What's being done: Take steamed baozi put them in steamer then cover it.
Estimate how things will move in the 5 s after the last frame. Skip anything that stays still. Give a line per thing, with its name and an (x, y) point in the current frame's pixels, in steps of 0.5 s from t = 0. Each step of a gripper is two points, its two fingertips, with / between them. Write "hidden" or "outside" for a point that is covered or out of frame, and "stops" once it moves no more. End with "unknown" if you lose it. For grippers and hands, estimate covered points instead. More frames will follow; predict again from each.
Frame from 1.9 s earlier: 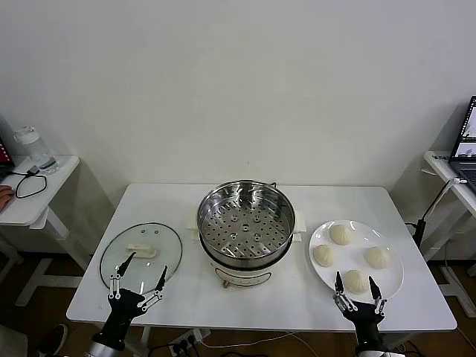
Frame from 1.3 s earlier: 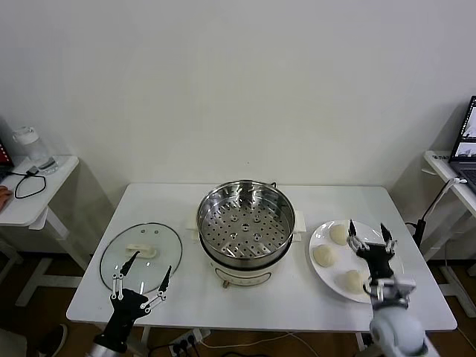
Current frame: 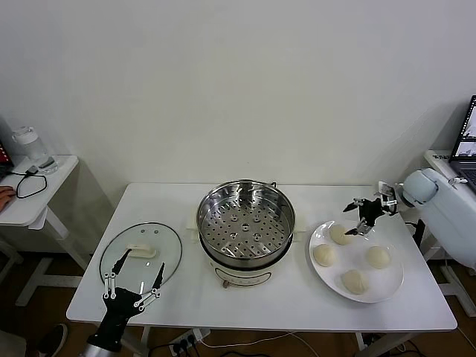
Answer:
white baozi: (341, 234) (341, 234) (340, 234) (339, 220) (297, 176) (267, 188) (246, 201) (244, 206) stops
robot's left gripper: (128, 252)/(163, 266) (126, 252)/(162, 266) (126, 252)/(161, 266) (125, 251)/(160, 264) (126, 249)/(162, 263) (125, 248)/(161, 262) (122, 248)/(159, 262) (120, 248)/(156, 261) (122, 244)/(159, 257) stops
robot's right gripper: (350, 218)/(353, 240) (347, 224)/(353, 246) (342, 226)/(348, 243) (334, 203)/(344, 221) (280, 166)/(299, 180) (246, 187)/(267, 195) (238, 202)/(260, 208) (238, 200)/(264, 208) (294, 179)/(313, 201) (334, 217)/(345, 242) (332, 236)/(340, 261)

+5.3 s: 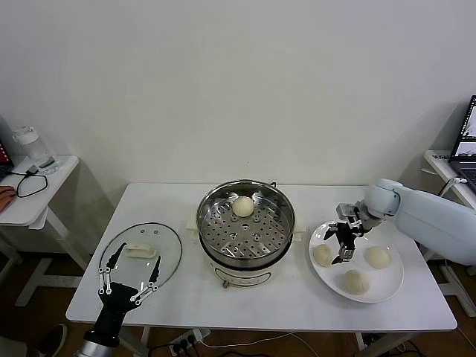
white baozi: (324, 255) (325, 252) (312, 245) (281, 230) (249, 216) (230, 217) (221, 228) stops
robot's left gripper: (123, 246)/(159, 259) (121, 246)/(158, 259) (124, 243)/(161, 257) (126, 240)/(164, 254) (126, 237)/(163, 251) (123, 234)/(161, 248) (122, 235)/(160, 248) (121, 235)/(159, 248) (124, 237)/(162, 250) stops
robot's right gripper: (327, 242)/(335, 266) (324, 247)/(330, 265) (328, 220)/(336, 238) (295, 184)/(305, 202) (244, 199)/(253, 217) (221, 212)/(230, 229) (219, 219)/(230, 239) (229, 209)/(242, 231) (305, 193)/(320, 217) (349, 238)/(364, 263) (353, 263)/(368, 288)

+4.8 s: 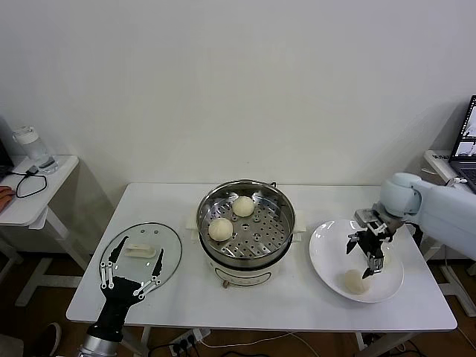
white baozi: (356, 281) (352, 268) (348, 254) (344, 240) (308, 236) (272, 232) (253, 239) (249, 245) stops
robot's right gripper: (352, 256)/(368, 281) (355, 269)/(369, 293) (355, 271)/(367, 291) (338, 224)/(354, 244) (286, 195)/(310, 208) (255, 220)/(280, 223) (243, 242)/(268, 240) (240, 247)/(269, 243) (253, 208)/(282, 215) (333, 183)/(348, 207) (373, 221)/(383, 246)

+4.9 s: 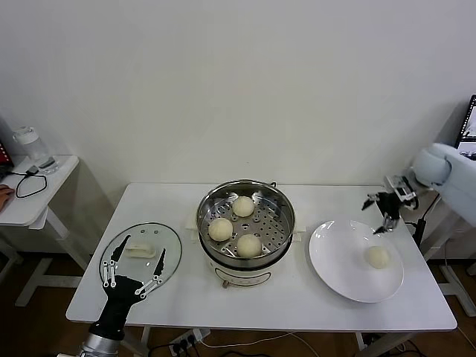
white baozi: (377, 257) (377, 257) (378, 257) (363, 249) (326, 230) (288, 211) (268, 210) (265, 218) (267, 222) stops
robot's left gripper: (127, 238)/(164, 252) (126, 241)/(163, 254) (124, 241)/(161, 254) (120, 238)/(158, 251) (123, 235)/(161, 248) (123, 232)/(161, 246) (119, 233)/(158, 246) (119, 232)/(157, 245) (119, 233)/(158, 246) (115, 229)/(153, 242) (106, 219)/(142, 232)
robot's right gripper: (370, 214)/(380, 238) (378, 240)/(388, 265) (378, 249)/(387, 270) (378, 237)/(387, 256) (338, 193)/(348, 213) (285, 193)/(296, 212) (266, 203)/(277, 220) (265, 209)/(277, 226) (265, 209)/(279, 230) (251, 186)/(261, 212) (274, 114)/(258, 141)

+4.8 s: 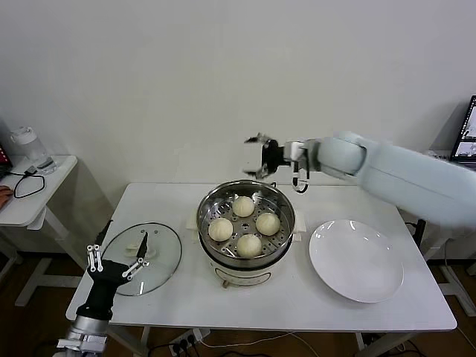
glass lid with cream handle: (141, 259) (141, 259) (141, 259) (141, 259) (141, 259) (141, 259) (141, 259) (141, 259) (137, 255) (113, 227) (151, 209)
robot's left gripper: (110, 223)/(147, 236) (100, 216)/(133, 229) (106, 229)/(128, 244) (120, 245)/(132, 261) (129, 243)/(139, 258) (134, 236)/(142, 251) (135, 230)/(143, 245) (137, 236)/(140, 244) (137, 237)/(138, 239) (105, 210)/(107, 212) (123, 172)/(125, 174)
robot's right gripper: (251, 139)/(248, 169) (318, 119)/(289, 135) (393, 182)/(360, 181) (392, 224)/(360, 220) (387, 238)/(355, 234) (384, 242)/(351, 238) (382, 243)/(350, 239) (384, 242)/(352, 238) (383, 244)/(351, 240) (382, 242)/(350, 238) (386, 243)/(354, 239)

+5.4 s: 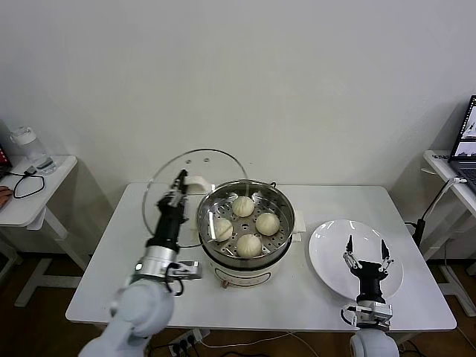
glass lid with cream handle: (196, 198) (233, 209) (243, 216) (247, 218) stops
robot's left gripper: (179, 170)/(181, 173) (227, 179)/(228, 182) (244, 188)/(244, 191) (249, 189)/(248, 192) (249, 191)/(249, 194) (247, 193)/(247, 195) (246, 193)/(246, 196) (245, 191)/(245, 198) (237, 185)/(238, 205) (220, 185)/(228, 209) (150, 177)/(179, 195)
robot's right gripper: (386, 242)/(354, 238) (385, 244)/(353, 239) (382, 242)/(351, 237) (382, 242)/(350, 237) (382, 242)/(351, 238) (382, 242)/(351, 237) (382, 242)/(351, 237) (383, 241)/(351, 237) (382, 240)/(350, 236) (381, 239)/(349, 235) (376, 240)/(346, 236)

